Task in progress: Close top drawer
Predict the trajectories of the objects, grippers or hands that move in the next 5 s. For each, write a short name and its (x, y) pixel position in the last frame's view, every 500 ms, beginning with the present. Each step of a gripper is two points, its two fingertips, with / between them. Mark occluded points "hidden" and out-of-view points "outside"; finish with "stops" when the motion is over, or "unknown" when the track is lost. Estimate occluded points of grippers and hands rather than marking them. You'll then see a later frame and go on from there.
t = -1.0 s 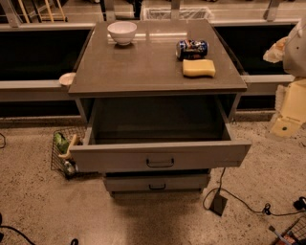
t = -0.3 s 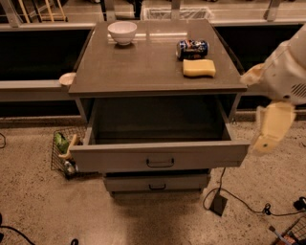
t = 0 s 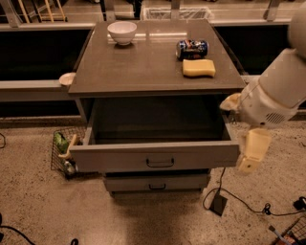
grey top drawer: (160, 132) (160, 132) (160, 132) (160, 132) (160, 132) (160, 132) (160, 132) (160, 131) (160, 131) (159, 126) (159, 123)
robot gripper with cream fingers: (221, 106)/(243, 172) (208, 140)/(225, 182) (207, 165)/(212, 176) (205, 166)/(209, 175) (202, 167)/(206, 174) (202, 167)/(205, 172) (205, 164)/(208, 168) (203, 161)/(210, 174) (202, 157)/(211, 179) (200, 147)/(216, 186) (199, 147)/(209, 173)

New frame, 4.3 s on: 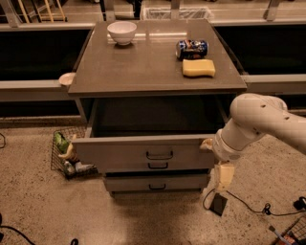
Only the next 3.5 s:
grey top drawer: (159, 127) (159, 124) (159, 121) (158, 119) (158, 117) (158, 116) (158, 114) (157, 111)
robot gripper with cream fingers: (201, 147)/(219, 190) (199, 147)/(212, 177) (198, 147)/(205, 164) (198, 146)/(201, 152) (200, 141)/(203, 146) (202, 138)/(204, 142) (202, 129)/(211, 152) (201, 120)/(218, 163)

